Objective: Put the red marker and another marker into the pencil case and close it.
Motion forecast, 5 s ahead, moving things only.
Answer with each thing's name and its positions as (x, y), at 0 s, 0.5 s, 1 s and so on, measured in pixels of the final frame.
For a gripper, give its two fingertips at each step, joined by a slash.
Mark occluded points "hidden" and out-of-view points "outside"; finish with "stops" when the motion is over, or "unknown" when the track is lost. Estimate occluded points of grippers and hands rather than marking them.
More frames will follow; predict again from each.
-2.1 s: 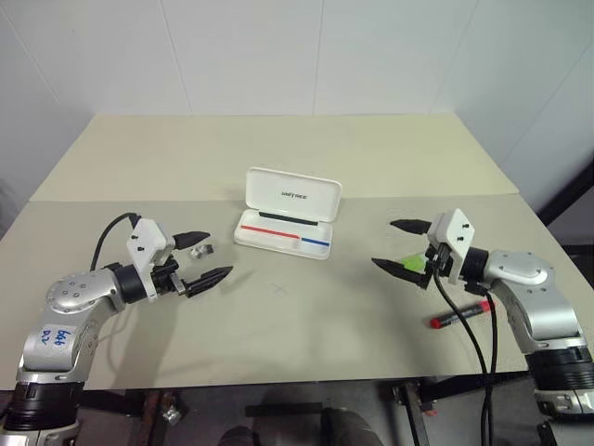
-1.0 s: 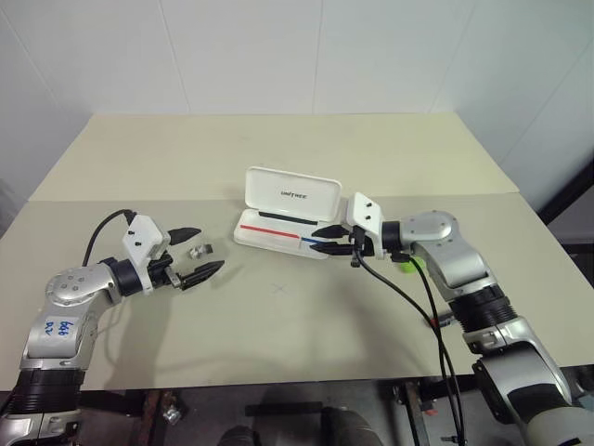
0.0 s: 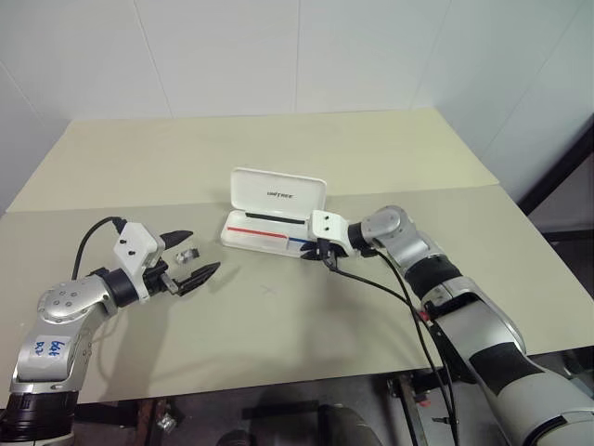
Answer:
white pencil case: (274, 214) (271, 218) (289, 233) (315, 260) (309, 267) (311, 265) (319, 265) (317, 265) (311, 264) stops
red and black marker: (449, 308) (448, 309) (449, 310) (451, 310) (447, 308) (451, 309) (458, 314) (456, 311) (450, 306) (436, 291) (387, 270)
left gripper: (193, 232)/(220, 263) (195, 227)/(221, 259) (197, 233)/(223, 265) (201, 244)/(226, 275) (209, 245)/(233, 276) (210, 244)/(234, 275) (222, 255)/(242, 289) (246, 259)/(258, 303) (254, 258)/(262, 306) (247, 257)/(256, 303) (232, 258)/(243, 302)
right gripper: (300, 249)/(300, 257) (303, 253)/(303, 259) (323, 272)/(323, 278) (351, 304)/(351, 309) (348, 305)/(348, 310) (334, 303)/(337, 319) (374, 292)/(383, 327) (423, 286)/(435, 330) (435, 292)/(444, 318) (422, 287)/(425, 297) (373, 264)/(375, 275)

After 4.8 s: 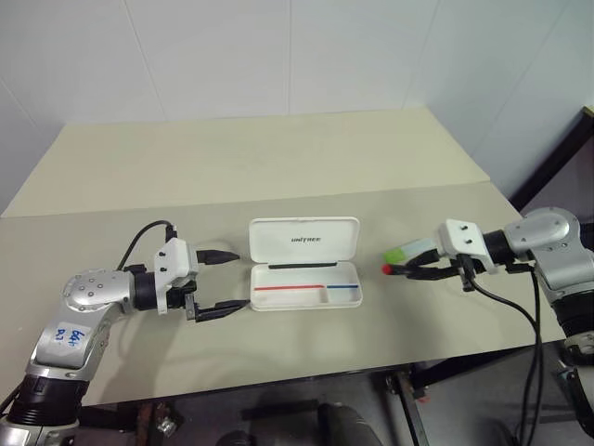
white pencil case: (305, 264) (311, 263) (309, 263) (310, 263) (315, 263) (310, 262) (305, 262) (301, 261) (291, 263) (287, 264) (293, 264)
red and black marker: (420, 271) (338, 269) (321, 269) (313, 274) (318, 276) (313, 272) (308, 271) (304, 270) (294, 271) (291, 272) (297, 272)
translucent green-capped marker: (410, 251) hidden hidden (416, 255) hidden (417, 250) (411, 248) (406, 247) (395, 251) (390, 248) (372, 251)
left gripper: (240, 256)/(251, 301) (219, 261)/(232, 303) (219, 262)/(233, 304) (222, 261)/(236, 303) (236, 256)/(249, 299) (248, 254)/(261, 297) (242, 256)/(257, 298) (236, 257)/(252, 300) (233, 259)/(251, 302) (235, 258)/(252, 301) (233, 260)/(247, 304)
right gripper: (405, 266)/(407, 276) (327, 262)/(329, 273) (306, 258)/(311, 284) (298, 254)/(306, 299) (346, 264)/(359, 312) (415, 245)/(426, 284) (409, 242)/(420, 273) (403, 238)/(414, 262) (391, 245)/(396, 260) (383, 241)/(386, 255) (366, 243)/(368, 260)

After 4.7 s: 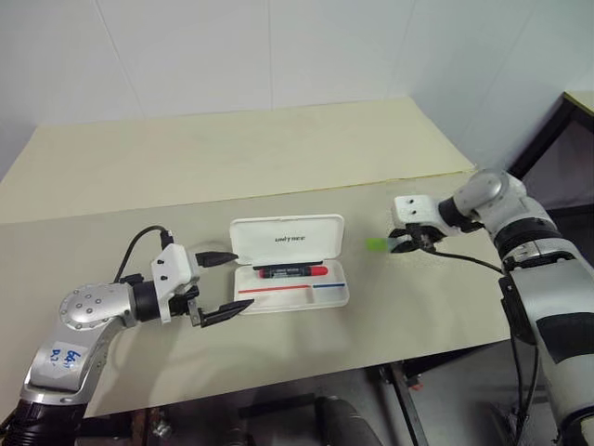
white pencil case: (290, 264) (296, 263) (302, 263) (304, 263) (304, 263) (306, 262) (306, 262) (306, 263) (310, 264) stops
red and black marker: (293, 271) (299, 272) (305, 272) (307, 272) (307, 271) hidden hidden (308, 271) (312, 272) stops
translucent green-capped marker: (395, 243) (357, 257) (319, 270) (300, 280) (290, 290) (285, 293) (288, 293) (294, 295) (298, 295) stops
left gripper: (239, 256)/(254, 300) (229, 262)/(242, 306) (220, 268)/(230, 313) (221, 268)/(231, 312) (229, 268)/(239, 311) (232, 268)/(242, 311) (232, 268)/(242, 310) (232, 268)/(242, 310) (225, 267)/(236, 308) (197, 255)/(212, 294) (172, 237)/(195, 268)
right gripper: (388, 236)/(391, 252) (351, 247)/(352, 265) (314, 259)/(314, 278) (294, 269)/(296, 288) (285, 279)/(288, 298) (279, 283)/(281, 301) (281, 283)/(285, 301) (288, 283)/(293, 308) (300, 278)/(307, 321) (348, 238)/(345, 283) (382, 235)/(375, 281)

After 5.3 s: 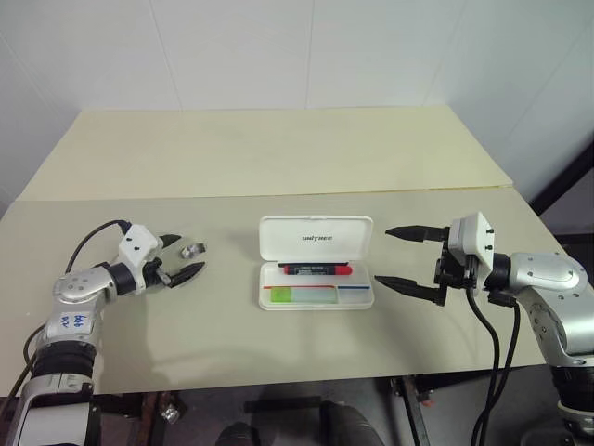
small gray eraser: (193, 251) (198, 248) (218, 260) (249, 268) (317, 274) (358, 281) (359, 287) (353, 294) stops
left gripper: (181, 237)/(205, 263) (200, 240)/(213, 255) (223, 253)/(230, 265) (256, 262)/(259, 271) (321, 268)/(325, 280) (360, 274)/(366, 286) (361, 281)/(366, 293) (361, 273)/(365, 310) (318, 255)/(325, 298) (303, 240)/(306, 271) (287, 225)/(288, 243)
right gripper: (385, 231)/(374, 277) (382, 231)/(369, 275) (389, 237)/(375, 279) (394, 244)/(380, 284) (422, 252)/(407, 293) (421, 252)/(404, 293) (420, 245)/(400, 286) (414, 243)/(394, 284) (406, 242)/(388, 282) (402, 239)/(386, 279) (399, 236)/(384, 276)

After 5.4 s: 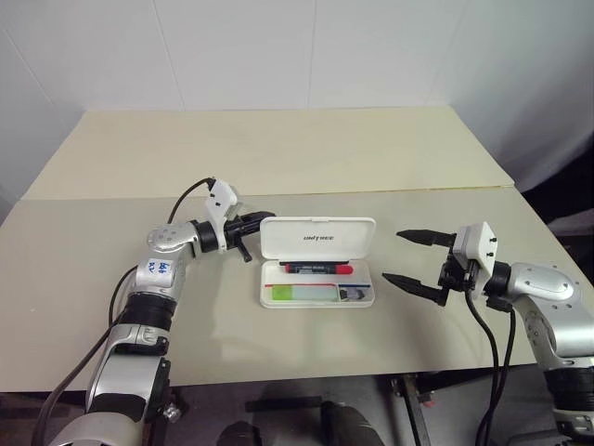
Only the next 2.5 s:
white pencil case: (317, 262) (318, 270) (319, 277) (319, 282) stops
left gripper: (275, 214)/(273, 221) (283, 235)/(282, 242) (291, 260)/(291, 265) (298, 280)/(299, 283) (264, 259)/(264, 264) (223, 246)/(239, 278)
right gripper: (396, 233)/(382, 274) (395, 234)/(379, 275) (393, 235)/(376, 275) (390, 236)/(373, 275) (381, 233)/(366, 272) (374, 230)/(360, 270)

